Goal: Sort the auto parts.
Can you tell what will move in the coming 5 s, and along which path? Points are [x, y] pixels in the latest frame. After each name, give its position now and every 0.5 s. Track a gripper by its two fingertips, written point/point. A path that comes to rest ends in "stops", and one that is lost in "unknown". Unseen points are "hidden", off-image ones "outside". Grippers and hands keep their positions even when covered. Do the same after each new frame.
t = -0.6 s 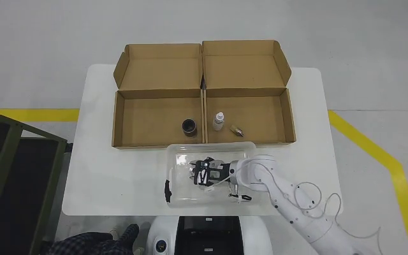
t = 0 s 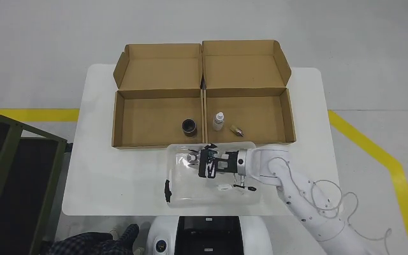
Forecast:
silver metal cylindrical socket: [193, 158] [196, 138] [199, 117] [202, 101] [203, 97] [193, 106] [177, 116] [169, 123] [163, 129] hidden [178, 136]
robot's right gripper: [188, 165]/[189, 153] [184, 156]/[186, 142] [187, 133]/[191, 117] [195, 108]/[202, 90] [197, 106]/[204, 88] [187, 114]/[193, 98] [172, 120]/[176, 106] [157, 132]/[159, 120] [152, 141]/[153, 130] [156, 138]/[157, 127] [160, 138]/[160, 127]

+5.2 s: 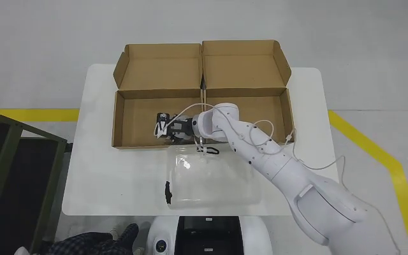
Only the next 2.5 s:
robot's right gripper: [161, 137]/[162, 125] [159, 134]/[160, 119] [151, 125]/[153, 100] [177, 148]/[187, 99] [212, 159]/[232, 117] [250, 151]/[281, 119]

